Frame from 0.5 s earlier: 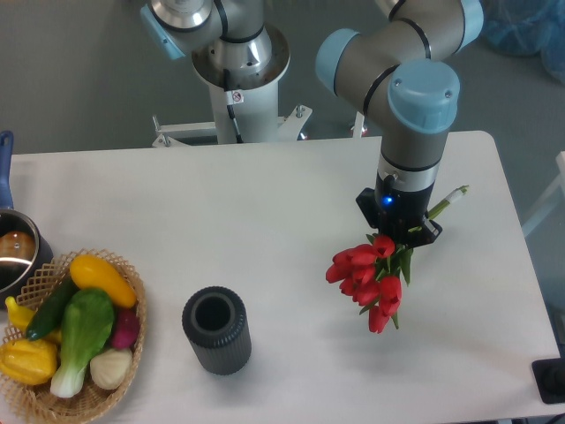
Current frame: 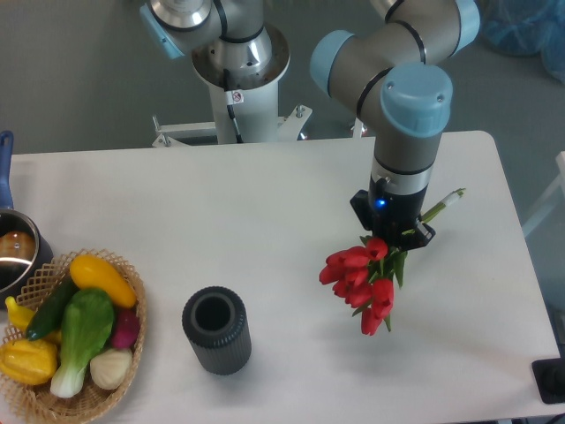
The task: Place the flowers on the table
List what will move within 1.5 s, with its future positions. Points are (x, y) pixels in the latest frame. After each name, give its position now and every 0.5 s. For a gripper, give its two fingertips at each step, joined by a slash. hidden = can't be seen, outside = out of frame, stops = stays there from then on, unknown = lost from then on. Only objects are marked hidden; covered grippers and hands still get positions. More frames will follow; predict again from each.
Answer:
bunch of red tulips: (375, 270) (346, 277) (323, 288) (316, 303)
gripper: (390, 251)/(385, 248) (361, 257)/(357, 254) (342, 263)/(329, 253) (363, 276)/(323, 245)

